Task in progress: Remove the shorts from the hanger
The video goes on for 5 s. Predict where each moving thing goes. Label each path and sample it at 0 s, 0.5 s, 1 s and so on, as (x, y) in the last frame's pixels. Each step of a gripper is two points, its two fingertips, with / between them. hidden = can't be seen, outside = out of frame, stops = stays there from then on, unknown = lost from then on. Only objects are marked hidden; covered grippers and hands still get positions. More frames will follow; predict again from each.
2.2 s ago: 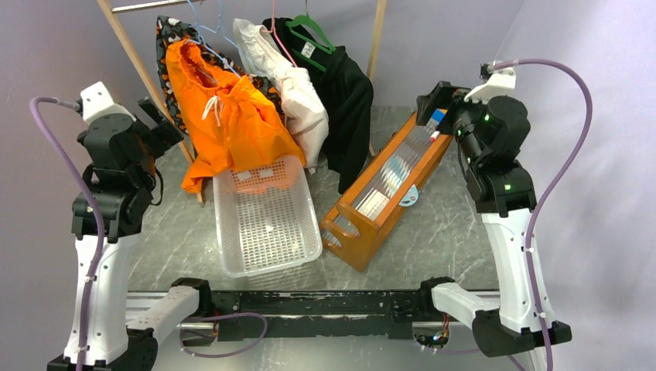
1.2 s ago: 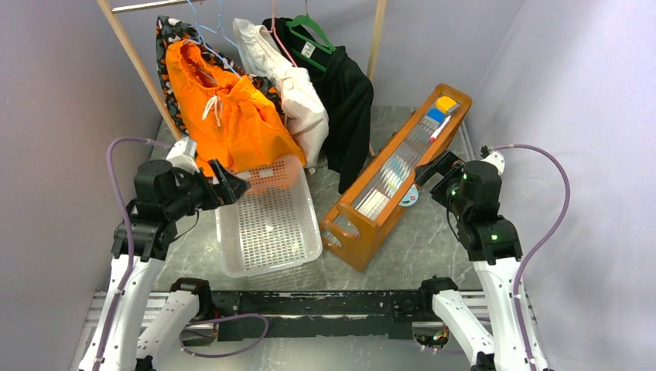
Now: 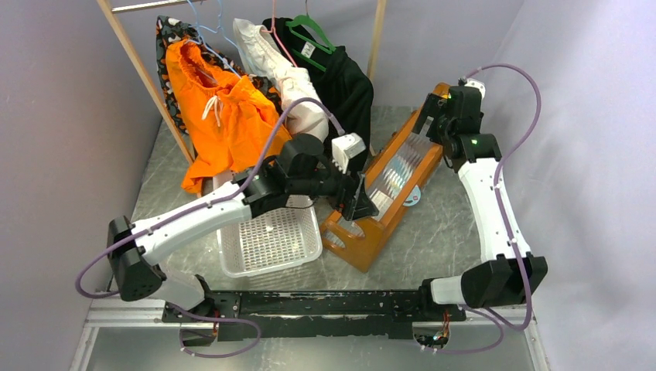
wooden tiered shelf: (393, 179) (407, 174) (407, 174) (407, 174) (407, 174) (415, 175) (436, 172) (447, 169) stops
robot's left gripper: (362, 194)/(379, 213) (398, 191)/(414, 209) (360, 185)/(379, 206) (350, 206)/(368, 225) (342, 226)/(363, 239) (373, 232)/(390, 243) (412, 232)/(425, 238) (407, 224)/(424, 231) (349, 220)/(370, 227) (289, 205)/(316, 205) (252, 205)/(278, 199)
robot's right gripper: (418, 124)/(448, 135) (430, 103)/(462, 112) (435, 129)/(469, 141) (417, 188)/(446, 201) (424, 189)/(452, 201) (425, 181)/(454, 195) (427, 175)/(457, 190) (423, 179)/(455, 193) (400, 196)/(425, 205) (350, 213)/(383, 211) (353, 242)/(380, 240)

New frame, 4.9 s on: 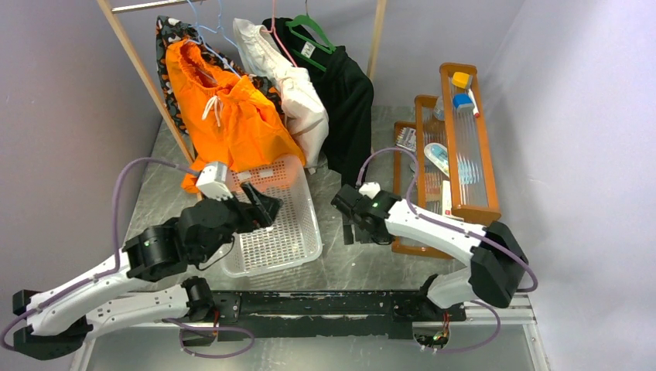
wooden tiered shelf: (447, 169) (447, 169) (464, 166) (469, 165) (475, 164) stops
white plastic basket: (265, 217) (265, 217) (265, 217) (265, 217) (265, 217) (265, 217) (268, 217) (289, 213) (322, 211) (323, 213) (325, 217)
robot's left gripper: (256, 204)/(282, 199) (253, 209)/(282, 204) (256, 210)/(284, 206) (256, 211)/(284, 206) (244, 216)/(274, 210) (214, 213)/(244, 200) (208, 213)/(235, 197) (240, 215)/(263, 208) (275, 237)/(298, 235) (264, 230)/(290, 225) (270, 228)/(296, 225)
robot's right gripper: (354, 240)/(382, 238) (355, 234)/(382, 238) (385, 208)/(410, 217) (386, 187)/(410, 196) (386, 192)/(412, 198) (345, 206)/(372, 209) (345, 201)/(373, 205) (362, 185)/(393, 189) (351, 195)/(380, 194) (362, 211)/(384, 211) (407, 213)/(429, 228)

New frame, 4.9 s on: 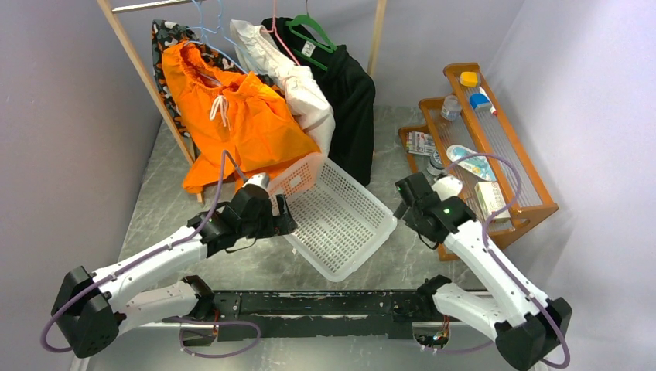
white plastic basket: (328, 216) (301, 221) (274, 225) (245, 225) (213, 217) stops
green hanger: (308, 42) (308, 42) (308, 42) (307, 42) (306, 42) (305, 41) (305, 41) (305, 41) (305, 41) (315, 38) (327, 36)
robot's left gripper: (270, 228)/(296, 225) (259, 224)/(287, 218) (235, 212)/(266, 202) (229, 217)/(260, 206) (213, 218)/(243, 202) (215, 220)/(244, 205) (258, 216)/(287, 209) (263, 219)/(292, 213) stops
robot's right gripper: (405, 214)/(427, 227) (359, 193)/(388, 194) (286, 256)/(309, 246) (281, 223)/(305, 223) (224, 252)/(246, 247) (253, 246)/(277, 239) (349, 174)/(380, 179) (365, 90)/(395, 90) (334, 69)/(355, 63) (320, 65)/(330, 60) (331, 59)/(342, 53)

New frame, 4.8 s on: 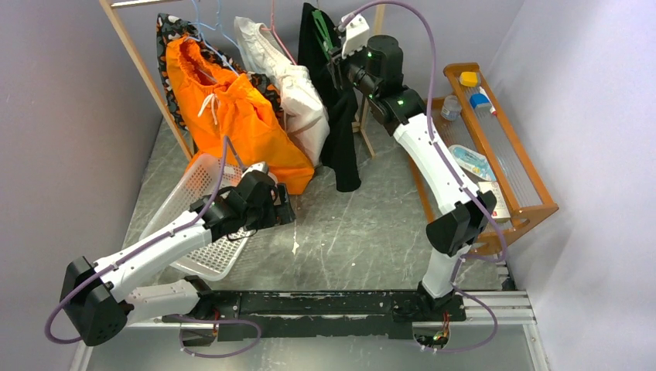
green hanger: (324, 36) (329, 37) (321, 37) (316, 37) (314, 38) (314, 36) (314, 34) (311, 32) (327, 34) (336, 36) (334, 35)
robot's right gripper: (329, 65)/(340, 59) (332, 56)/(343, 49) (332, 45)/(333, 45) (333, 38)/(334, 37) (325, 58)/(342, 45) (319, 49)/(341, 34) (320, 55)/(331, 49) (316, 46)/(328, 39) (328, 29)/(341, 23) (334, 46)/(346, 40) (328, 65)/(360, 53)

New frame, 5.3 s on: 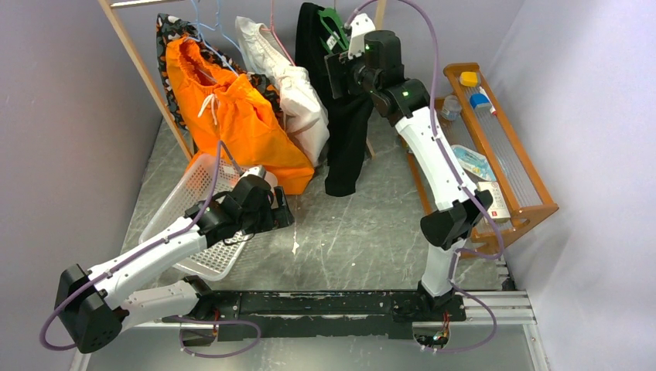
black shorts: (335, 97) (331, 93) (328, 87) (340, 116) (355, 156) (369, 196) (357, 218) (351, 229) (343, 228) stops
green hanger: (333, 34) (326, 34) (330, 27) (342, 63) (355, 113) (367, 163) (342, 195) (328, 206) (317, 206) (314, 207) (312, 209)
white shorts: (290, 92) (290, 92) (290, 92) (290, 92) (290, 92) (290, 92) (290, 102) stops
robot's left gripper: (265, 225)/(293, 219) (265, 226)/(293, 220) (266, 227)/(294, 221) (265, 226)/(293, 220) (266, 223)/(293, 217) (275, 216)/(300, 210) (283, 207)/(304, 202) (288, 212)/(293, 211) (261, 202)/(262, 202) (244, 193)/(245, 193) (248, 207)/(249, 206)
robot's right gripper: (332, 80)/(362, 68) (346, 75)/(348, 74) (350, 74)/(353, 73) (359, 79)/(362, 78) (394, 137)/(397, 137) (389, 204)/(391, 204) (374, 236)/(376, 235) (371, 242)/(372, 240) (366, 243)/(366, 241) (366, 245)/(366, 243) (363, 254)/(364, 251)

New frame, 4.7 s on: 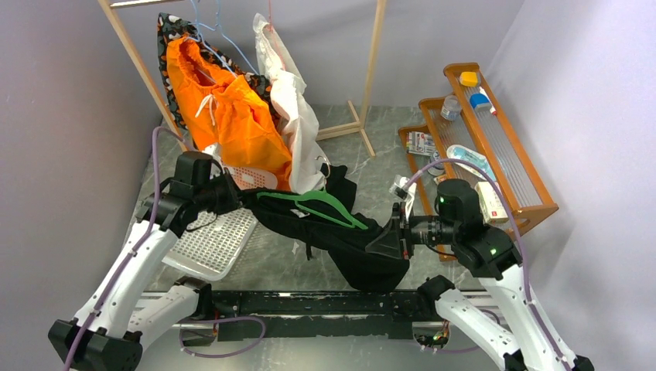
black shorts: (339, 228) (337, 228) (337, 229) (337, 230) (339, 235) (338, 236) (337, 239) stops
green hanger: (315, 208) (311, 209) (306, 204) (298, 198) (297, 199) (302, 197) (295, 204) (289, 210) (286, 214) (279, 219) (273, 222)
robot's left gripper: (247, 201)/(248, 200) (244, 194)/(246, 193) (246, 204)/(247, 204) (243, 216)/(259, 209) (227, 227)/(248, 214) (236, 215)/(255, 203) (267, 202)/(278, 190) (282, 205)/(288, 190) (273, 199)/(275, 189) (266, 194)/(266, 192) (255, 197)/(255, 194)
robot's right gripper: (367, 246)/(367, 244) (362, 253)/(362, 251) (365, 243)/(366, 241) (359, 235)/(360, 233) (358, 228)/(359, 226) (357, 233)/(358, 231) (350, 237)/(351, 235) (343, 244)/(344, 242) (340, 247)/(340, 245) (338, 249)/(342, 239) (336, 252)/(341, 243)

